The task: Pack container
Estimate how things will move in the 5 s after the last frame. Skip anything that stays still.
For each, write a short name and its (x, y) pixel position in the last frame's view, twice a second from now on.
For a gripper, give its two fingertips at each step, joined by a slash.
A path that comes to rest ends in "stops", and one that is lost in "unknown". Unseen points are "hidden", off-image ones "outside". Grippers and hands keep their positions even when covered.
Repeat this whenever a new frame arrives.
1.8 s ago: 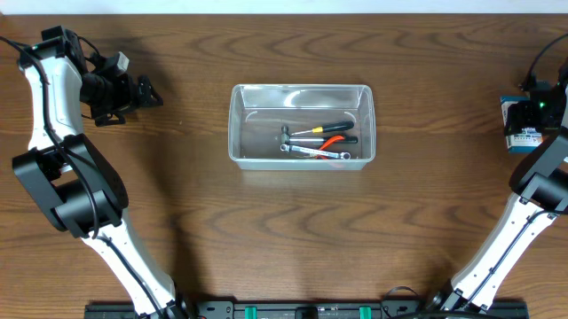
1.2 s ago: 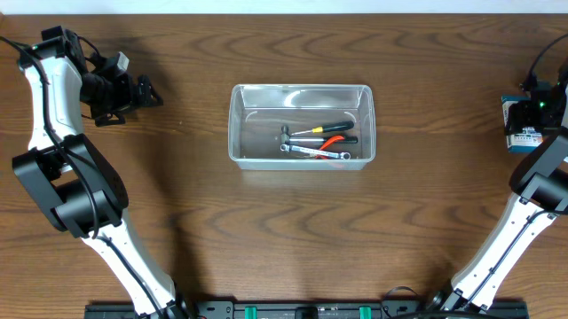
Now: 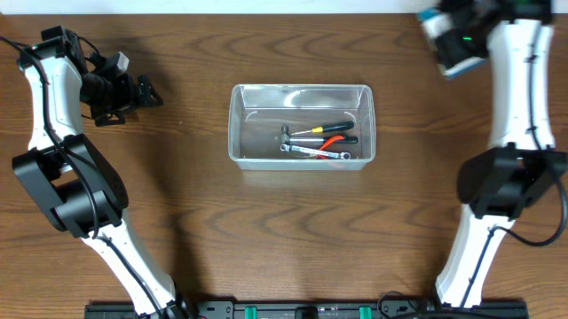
blue and white box: (453, 43) (342, 70) (312, 91) (302, 113) (299, 133) (300, 136) stops
robot's right gripper: (432, 58)/(462, 41) (342, 92)/(357, 65) (320, 106)/(330, 78) (305, 138)/(309, 112) (308, 149)/(312, 123) (309, 156)/(313, 131) (312, 154)/(318, 123) (305, 143)/(318, 109) (323, 63)/(360, 28) (418, 53)/(478, 38) (459, 56)/(530, 55)

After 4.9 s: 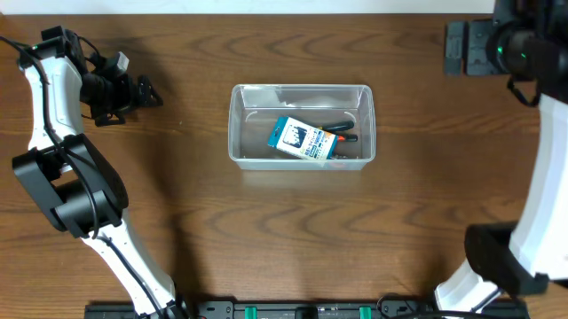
robot's right gripper: (449, 49)/(517, 45) (494, 151)/outside (469, 170)/(533, 183) (471, 195)/(533, 209) (463, 210)/(523, 223) (463, 204)/(522, 218) (472, 198)/(533, 212) (476, 202)/(539, 211) (449, 177)/(504, 184) (418, 173)/(466, 175) (405, 178)/(452, 177)

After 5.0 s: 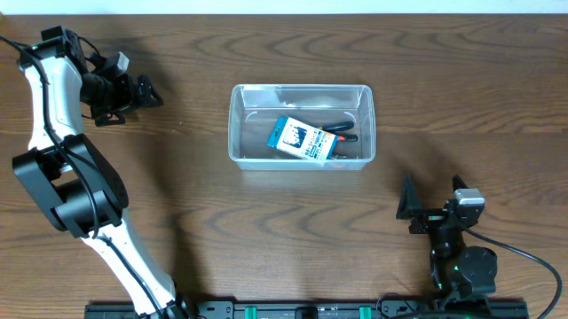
robot's left gripper: (128, 117)/(161, 104) (128, 117)/(161, 104) (128, 117)/(161, 104) (128, 117)/(161, 104) (128, 117)/(161, 104) (128, 117)/(161, 104) (127, 115)/(160, 103) (129, 72)/(172, 70) (198, 76)/(246, 101) (191, 176)/(235, 201) (184, 173)/(232, 203)
robot's right gripper: (405, 178)/(452, 177) (409, 178)/(458, 176) (419, 176)/(468, 178) stops

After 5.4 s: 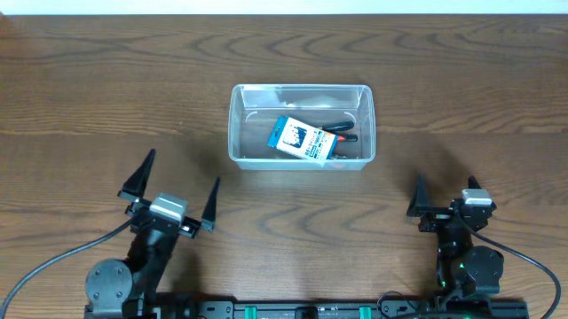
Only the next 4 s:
robot's left gripper: (159, 152)/(215, 173) (132, 162)/(192, 168) (118, 170)/(174, 165) (123, 179)/(175, 172) (135, 182)/(184, 179) stops

